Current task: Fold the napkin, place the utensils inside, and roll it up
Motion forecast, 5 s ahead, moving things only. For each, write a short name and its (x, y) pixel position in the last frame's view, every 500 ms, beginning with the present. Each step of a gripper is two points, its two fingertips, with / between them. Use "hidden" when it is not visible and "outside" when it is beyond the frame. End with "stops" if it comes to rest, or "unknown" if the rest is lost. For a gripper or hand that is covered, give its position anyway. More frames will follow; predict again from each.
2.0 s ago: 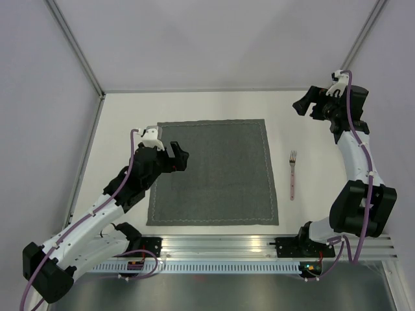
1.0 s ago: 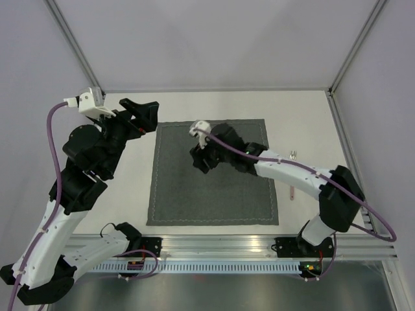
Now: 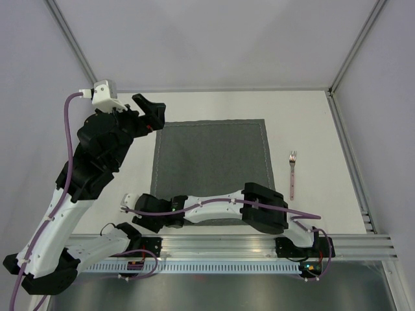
grey cloth napkin: (213, 173) (213, 173) (213, 173) (211, 174) (211, 173) (216, 169) (221, 164) (225, 160) (228, 156) (230, 153) (231, 152)
robot's left gripper: (139, 110)/(163, 104) (139, 113)/(163, 107) (139, 114)/(163, 108) (139, 114)/(163, 108) (136, 115)/(160, 108) (135, 115)/(159, 108) (140, 114)/(164, 107) (145, 114)/(168, 107) (147, 114)/(171, 107) stops
robot's right gripper: (148, 225)/(151, 217) (147, 226)/(150, 217) (148, 226)/(152, 217) (149, 223)/(150, 222) (150, 205)/(150, 205) (153, 181)/(153, 181) (190, 142)/(190, 142) (213, 125)/(213, 125) (227, 116)/(227, 116) (237, 110)/(237, 110) (243, 110)/(243, 110)

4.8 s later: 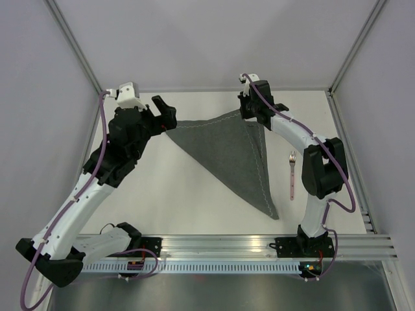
robot's left gripper: (150, 115)/(173, 108) (151, 115)/(174, 108) (153, 116)/(176, 110) (153, 118)/(176, 111) (154, 117)/(176, 111) (154, 118)/(176, 111) (156, 123)/(178, 117) (156, 126)/(178, 119) (167, 138)/(187, 133) (176, 145)/(193, 142) (186, 151)/(200, 149)
robot's right gripper: (242, 110)/(242, 110) (244, 111)/(244, 111) (246, 112)/(246, 112) (248, 111)/(248, 111) (252, 110)/(252, 110) (255, 110)/(255, 110) (255, 121)/(255, 121) (257, 122)/(262, 122) (255, 120)/(266, 119) (264, 118)/(274, 117) (272, 152)/(279, 148)

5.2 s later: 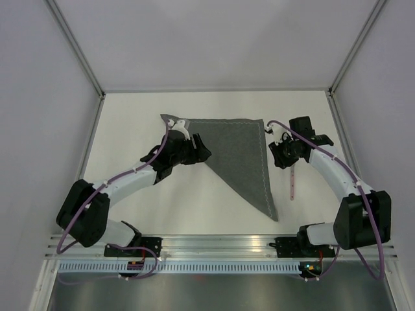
pink-handled fork: (292, 174) (292, 174) (293, 174) (294, 169) (289, 158) (244, 148) (221, 162) (213, 161) (210, 159) stops
robot's left gripper: (198, 155)/(210, 153) (210, 155)/(222, 153) (212, 155)/(224, 153) (212, 155)/(223, 153) (198, 139)/(211, 137) (177, 125)/(192, 121) (166, 125)/(181, 119) (164, 126)/(180, 120) stops
robot's right gripper: (276, 164)/(280, 161) (294, 174)/(303, 171) (290, 178)/(297, 176) (292, 177)/(294, 176) (295, 159)/(295, 159) (246, 145)/(246, 145) (220, 163)/(220, 163) (213, 160)/(213, 160) (210, 158)/(210, 158) stops

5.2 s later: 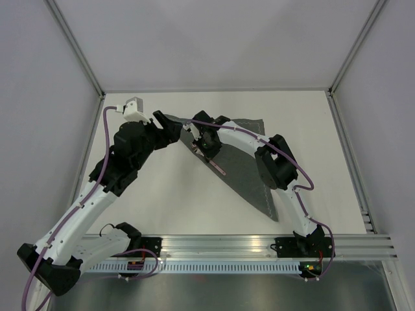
robot's left gripper: (164, 129)/(180, 123) (164, 129)/(180, 124) (164, 130)/(180, 125) (164, 130)/(180, 125) (164, 132)/(181, 126) (163, 130)/(181, 125) (190, 138)/(206, 143) (224, 173)/(237, 187) (228, 169)/(242, 183) (246, 172)/(259, 188) (266, 201)/(273, 221)
robot's right gripper: (209, 160)/(209, 160) (209, 160)/(209, 160) (210, 160)/(210, 160) (212, 160)/(212, 160) (212, 161)/(212, 161) (208, 161)/(214, 156) (245, 119)/(253, 116) (275, 126)/(283, 126) (275, 132)/(282, 131) (268, 136)/(273, 135) (280, 132)/(285, 131)

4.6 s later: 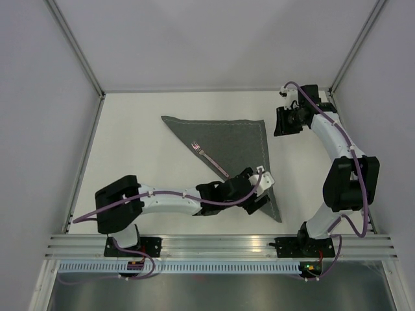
grey cloth napkin: (234, 155) (234, 155) (234, 155) (234, 155) (234, 155) (232, 152) (230, 149) (228, 146) stops
robot's left gripper: (253, 183)/(263, 200) (268, 206)/(275, 225) (273, 207)/(279, 225) (274, 210)/(278, 223) (276, 212)/(277, 214) (266, 193)/(266, 193) (242, 161)/(242, 161) (219, 151)/(219, 151) (209, 146)/(209, 146) (205, 146)/(205, 146) (203, 148)/(203, 148)

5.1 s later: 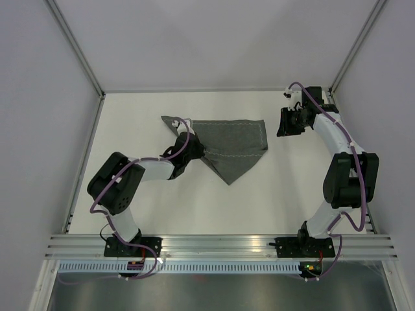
robot's left gripper: (203, 146)/(203, 146) (200, 144)/(201, 144) (195, 144)/(206, 141) (182, 138)/(194, 133) (165, 127)/(174, 119) (165, 125)/(172, 118) (164, 126)/(169, 121) (166, 123)/(166, 123) (172, 121)/(172, 121) (192, 114)/(192, 114) (217, 133)/(217, 133)
robot's right gripper: (278, 134)/(282, 134) (278, 135)/(282, 134) (278, 136)/(282, 136) (248, 139)/(251, 138) (224, 145)/(226, 144) (224, 141)/(226, 140) (227, 139)/(228, 138) (229, 138)/(231, 137) (232, 138)/(234, 137) (235, 140)/(237, 138) (241, 141)/(243, 140)

